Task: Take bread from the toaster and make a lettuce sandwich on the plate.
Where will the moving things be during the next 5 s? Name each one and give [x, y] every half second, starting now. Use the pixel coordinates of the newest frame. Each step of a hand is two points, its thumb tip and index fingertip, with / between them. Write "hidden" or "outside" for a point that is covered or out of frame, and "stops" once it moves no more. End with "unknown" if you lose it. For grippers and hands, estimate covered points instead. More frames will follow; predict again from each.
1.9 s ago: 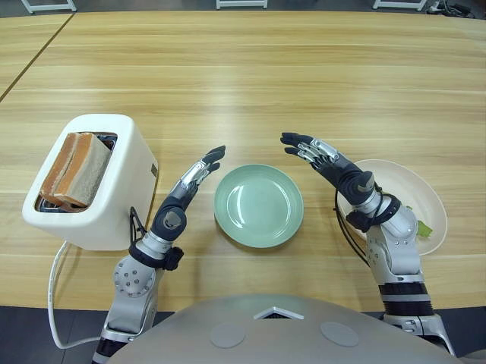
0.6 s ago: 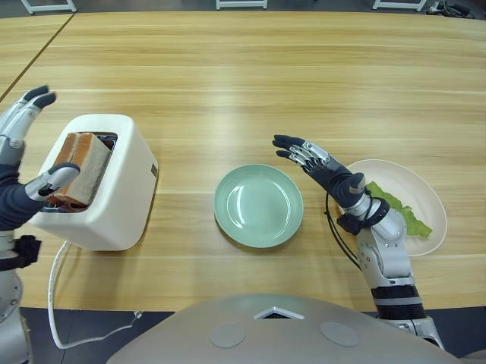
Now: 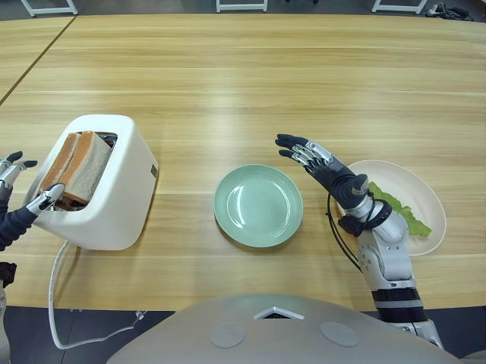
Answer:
bread slice: [69, 171] [66, 171] [65, 171] [65, 171] [64, 171] [61, 167] [41, 147] [168, 131] [240, 179] [257, 200] [256, 201]
left robot hand: [62, 187]/[36, 163] [55, 185]/[35, 166] [53, 191]/[32, 171] [54, 196]/[33, 171] [56, 200]/[34, 171] [50, 188]/[35, 171] [13, 155]/[7, 148] [162, 125]/[152, 102] [251, 177]/[254, 160] [276, 220]/[274, 176] [255, 211]/[243, 159]
right robot hand: [363, 177]/[279, 152] [364, 178]/[280, 152] [364, 178]/[280, 152] [364, 178]/[280, 152] [363, 178]/[279, 152] [363, 178]/[279, 152] [360, 180]/[278, 152] [376, 154]/[300, 126] [381, 150]/[346, 120] [380, 190]/[372, 157] [382, 208]/[375, 181]

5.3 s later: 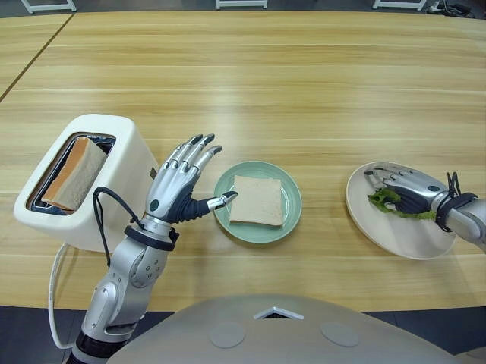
bread slice: [77, 177] [77, 177] [77, 177] [77, 177] [77, 177] [77, 175] [73, 163] [137, 120] [256, 150] [268, 181] [264, 188]
green lettuce leaf: [399, 205] [334, 185] [264, 191] [248, 200] stops
left robot hand: [236, 194]/[221, 148] [228, 185]/[214, 143] [214, 184]/[198, 131] [182, 186]/[155, 115] [131, 184]/[88, 117] [88, 193]/[45, 157] [69, 173]/[50, 160] [121, 125]/[115, 111] [251, 158]/[251, 136] [259, 203]/[264, 172] [244, 232]/[246, 180]
right robot hand: [385, 205]/[374, 187] [329, 189]/[317, 174] [267, 209]/[243, 182] [260, 229]/[227, 186] [281, 221]/[247, 169] [309, 210]/[277, 152] [309, 212]/[278, 155] [317, 185]/[297, 129] [321, 163]/[310, 109] [320, 183]/[301, 132] [323, 221]/[292, 174]

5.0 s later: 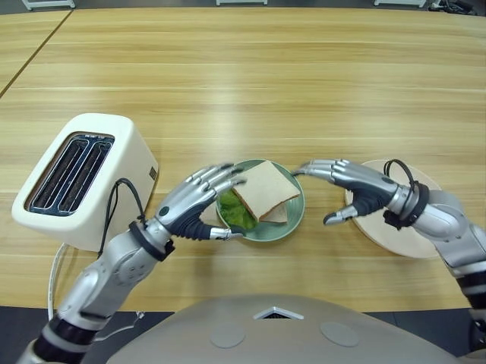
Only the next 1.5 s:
bread slice: [260, 199] [254, 180] [248, 160] [243, 144]
bread slice: [264, 190] [257, 170] [251, 151] [245, 135]
green lettuce leaf: [248, 203] [242, 183] [236, 163] [231, 146]
green plate: [260, 200] [254, 180] [248, 160] [243, 144]
left robot hand: [245, 233]/[246, 180] [240, 218]/[241, 179] [235, 204]/[236, 177] [232, 192]/[232, 176]
right robot hand: [324, 221]/[293, 174] [304, 209]/[282, 172] [284, 196]/[270, 170] [267, 186]/[261, 168]

